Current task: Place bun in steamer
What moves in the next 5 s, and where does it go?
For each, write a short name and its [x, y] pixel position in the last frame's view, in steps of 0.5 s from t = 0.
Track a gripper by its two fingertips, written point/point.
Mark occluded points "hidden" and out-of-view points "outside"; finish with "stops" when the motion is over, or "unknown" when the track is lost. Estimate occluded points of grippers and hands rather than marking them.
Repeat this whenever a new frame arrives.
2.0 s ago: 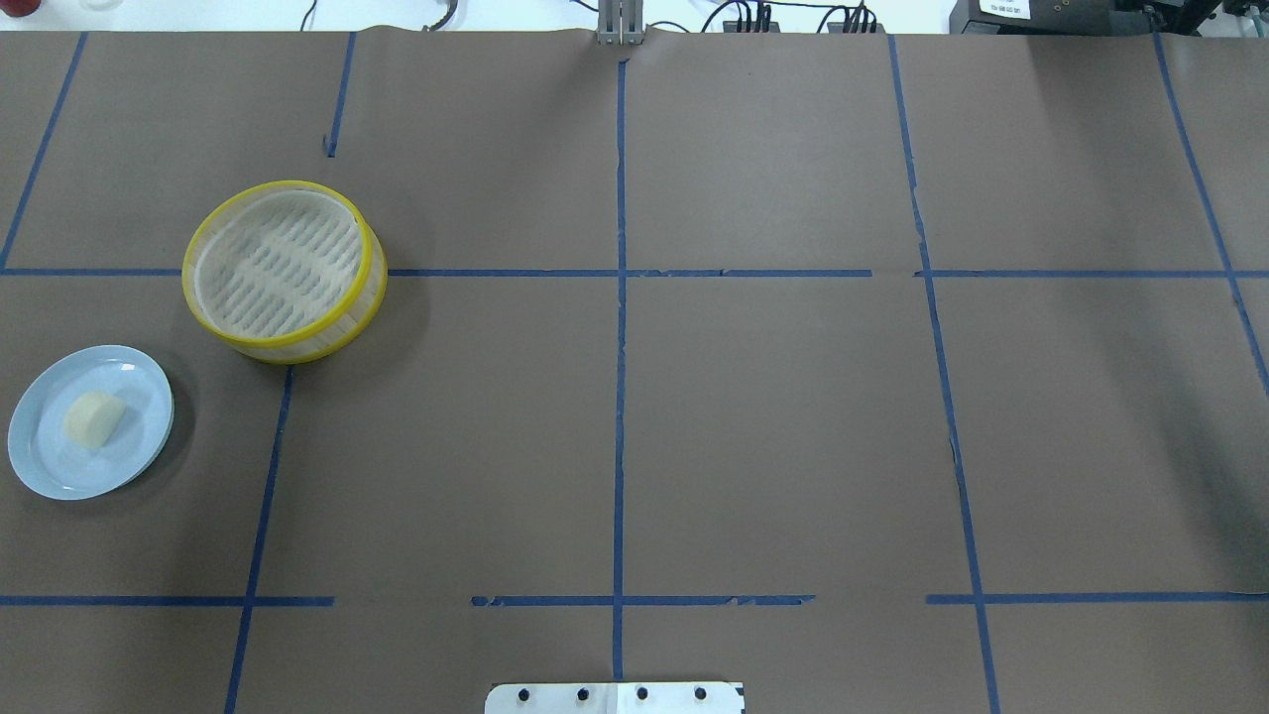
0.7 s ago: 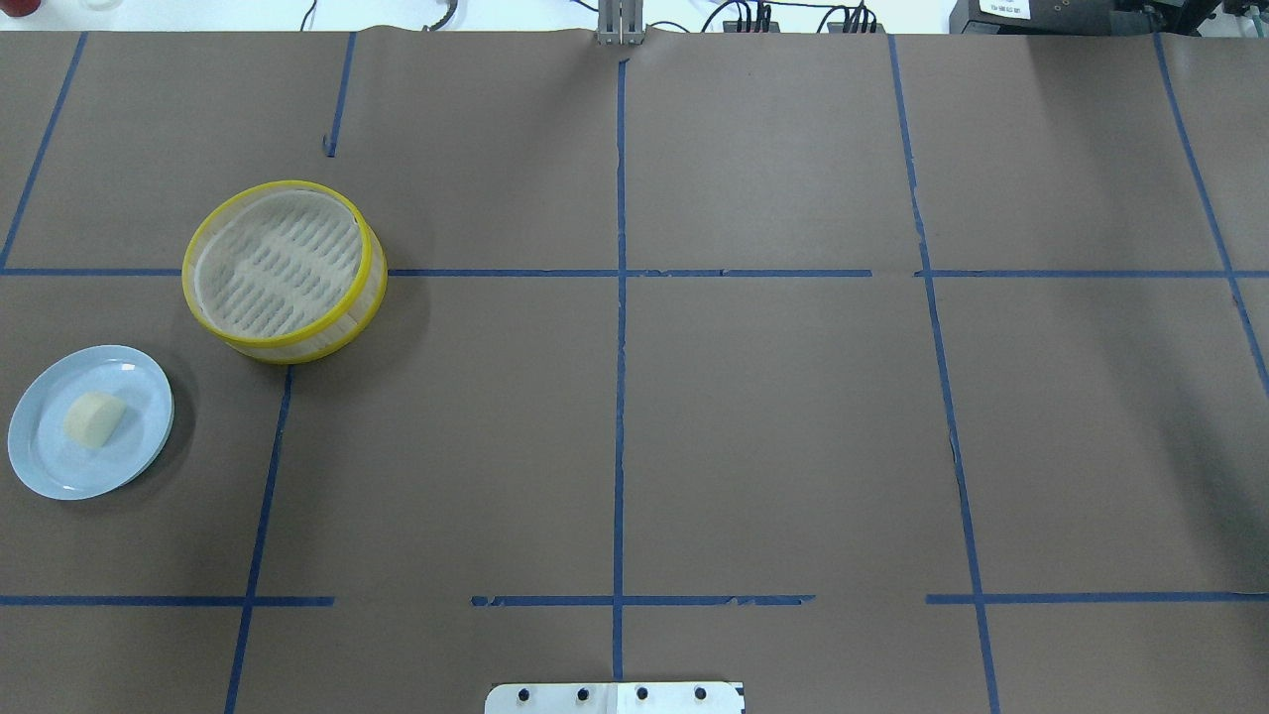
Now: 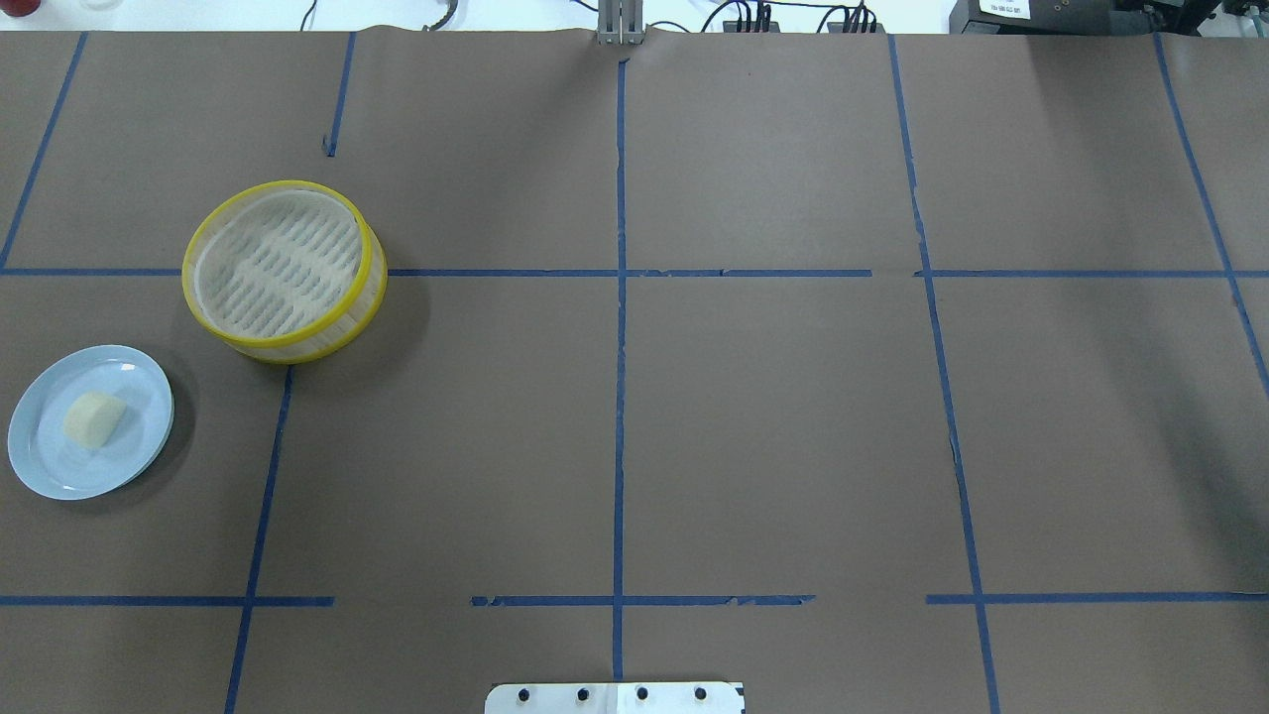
white bun: [93, 418] [93, 418] [93, 418] [93, 418] [93, 418] [93, 418] [97, 418] [102, 418] [103, 418] [86, 401] [46, 336]
black robot gripper: outside [87, 339]/[54, 323] [106, 386]/[72, 370] [115, 403]/[80, 387] [122, 414]/[86, 397] [130, 425]/[92, 407] [126, 426]/[92, 409] [119, 426]/[92, 409] [113, 426]/[91, 408] [96, 410]/[74, 391] [56, 347]/[33, 327]

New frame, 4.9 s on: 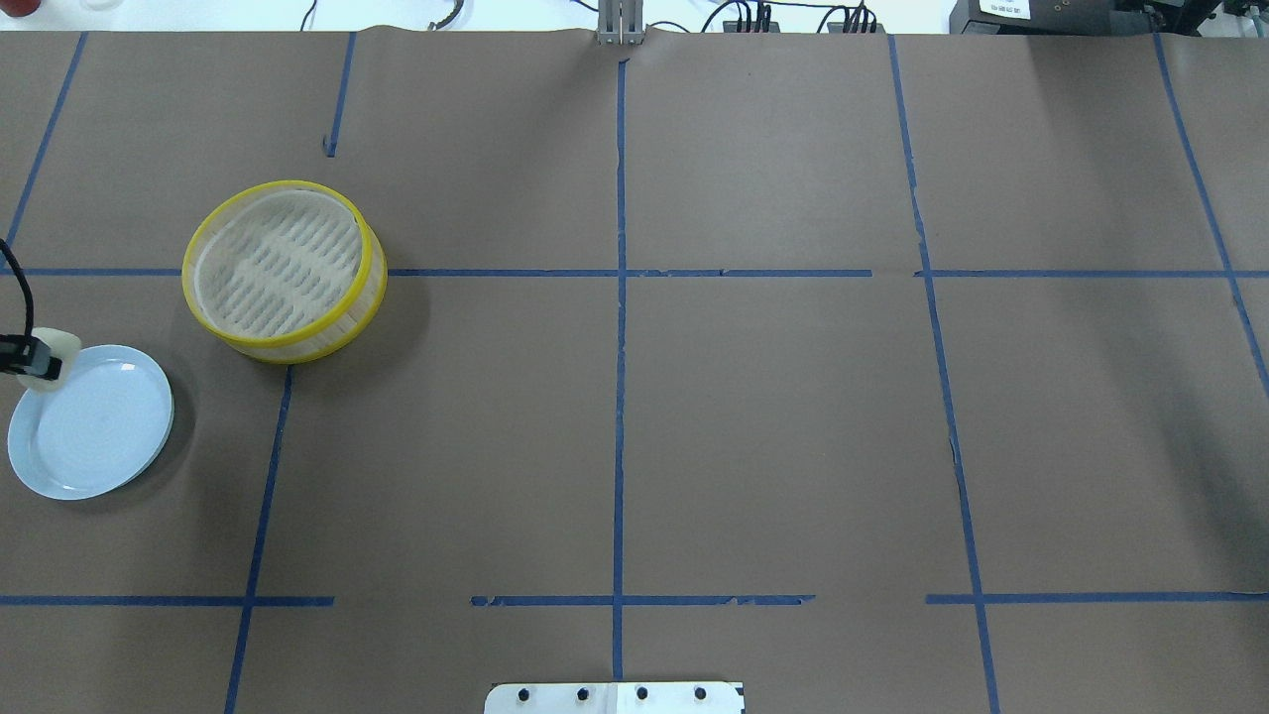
white bun: [48, 359] [40, 250] [157, 192] [276, 244] [279, 253] [283, 262] stops
black robot gripper: [57, 371]/[34, 351] [52, 262]/[28, 240] [168, 202]/[143, 182] [288, 260]/[262, 238] [296, 263]/[265, 241] [304, 266]/[268, 244] [311, 265]/[272, 243] [291, 242]/[252, 220] [260, 218]/[222, 196] outside outside

